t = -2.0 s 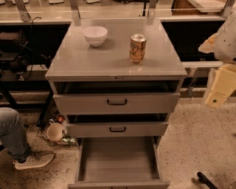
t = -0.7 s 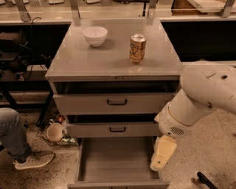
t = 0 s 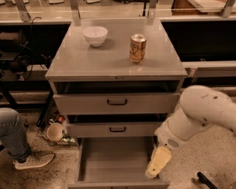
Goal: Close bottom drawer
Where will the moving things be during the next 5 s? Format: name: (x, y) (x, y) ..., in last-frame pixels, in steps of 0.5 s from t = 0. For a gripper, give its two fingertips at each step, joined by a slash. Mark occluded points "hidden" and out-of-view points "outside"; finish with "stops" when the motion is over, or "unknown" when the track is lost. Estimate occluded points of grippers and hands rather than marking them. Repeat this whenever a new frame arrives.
robot gripper: (149, 176)/(148, 171) (140, 180)/(141, 175) (136, 176)/(138, 172) (137, 178)/(139, 174) (139, 179)/(140, 175) (141, 181)/(142, 178) (140, 183)/(142, 179) (137, 188)/(139, 188) (138, 188)/(140, 188) stops

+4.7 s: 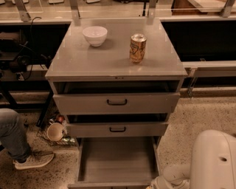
grey drawer with black handle: (118, 164) (118, 163) (118, 161) (118, 159) (118, 158) (118, 156) (118, 154) (118, 150) (118, 148) (117, 146) (117, 145)
robot gripper: (139, 188)/(140, 188) (139, 188)/(142, 188) (140, 188)/(140, 185) (140, 186)/(138, 182) (138, 182)/(136, 178) (135, 177)/(133, 173) (132, 171)/(131, 167) (130, 166)/(129, 162) (130, 158)/(129, 154) (133, 154)/(131, 150) (135, 152)/(133, 148)

